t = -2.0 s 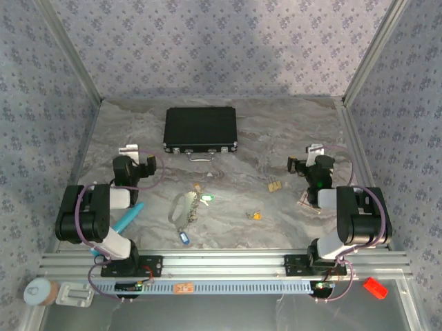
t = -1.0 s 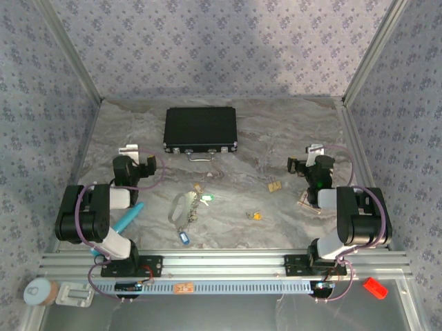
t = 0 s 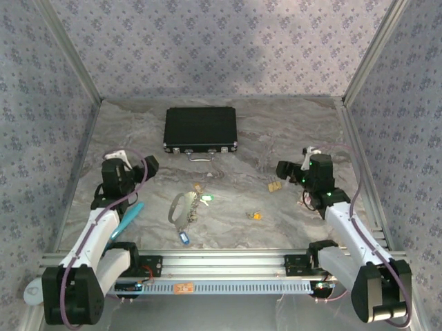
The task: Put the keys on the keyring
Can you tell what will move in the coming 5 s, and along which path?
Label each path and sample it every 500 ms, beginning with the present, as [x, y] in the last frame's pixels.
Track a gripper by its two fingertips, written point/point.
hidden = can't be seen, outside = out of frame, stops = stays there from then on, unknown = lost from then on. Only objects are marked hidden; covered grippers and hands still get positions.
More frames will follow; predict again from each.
metal keyring holder with tagged keys: [187, 210] [187, 210] [187, 210] [187, 210] [187, 211] [186, 211] [186, 211] [193, 210] [200, 209] [203, 210] [205, 211]
robot's left gripper: [133, 169]/[152, 159] [156, 194]/[174, 185] [151, 204]/[168, 194] [151, 205]/[167, 195] [150, 206]/[166, 196] [150, 205]/[166, 195] [150, 205]/[166, 195] [153, 195]/[168, 188] [167, 181]/[176, 184] [198, 196]/[200, 199] [203, 204]/[204, 207]
robot's right gripper: [281, 164]/[301, 168] [233, 190]/[249, 184] [207, 209]/[215, 198] [200, 215]/[202, 206] [194, 216]/[195, 209] [191, 217]/[192, 211] [192, 213]/[192, 213] [197, 207]/[197, 207] [204, 203]/[204, 203] [208, 200]/[208, 200] [208, 202]/[208, 202]

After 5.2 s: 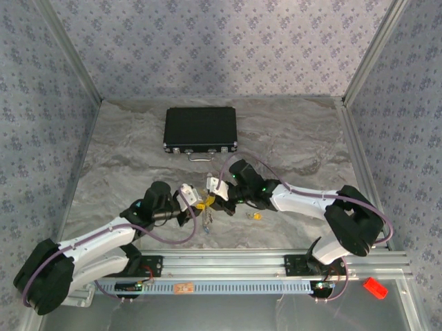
robot's right gripper: [207, 204]/[207, 204] [206, 206]/[206, 206] [210, 208]/[212, 198] [214, 213]/[215, 206] [211, 210]/[211, 203] [209, 213]/[209, 205] stops

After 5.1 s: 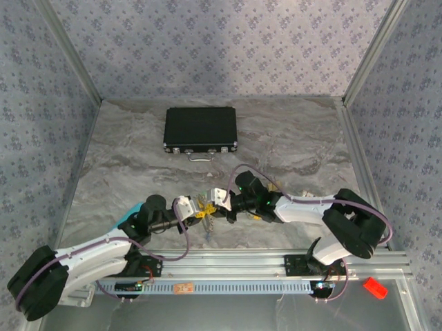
key with yellow tag: [255, 216] [255, 216] [255, 216] [255, 216] [255, 216] [255, 216] [255, 216] [255, 216] [255, 216] hidden [228, 210]
robot's right gripper: [206, 211]/[206, 211] [206, 211]/[206, 210] [213, 214]/[213, 208] [213, 212]/[214, 205] [245, 200]/[251, 197] [252, 212]/[259, 211] [248, 213]/[254, 211] [247, 214]/[251, 212] [248, 214]/[250, 213] [245, 211]/[245, 211] [231, 209]/[231, 209]

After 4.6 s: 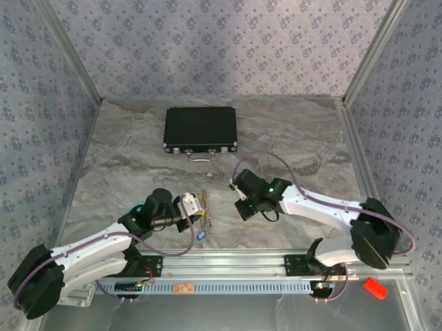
key with yellow tag: hidden [226, 211] [214, 212] [210, 211] [209, 210] [208, 209] [208, 207] [207, 203] [206, 200] stops
robot's right gripper: [242, 208]/[242, 208] [229, 211]/[229, 211] [217, 212]/[218, 212] [212, 211]/[212, 211] [209, 210]/[209, 210] [210, 210]/[210, 210] [212, 209]/[212, 209] [213, 209]/[213, 209] [219, 211]/[222, 204] [211, 213]/[212, 206] [210, 212]/[210, 207]

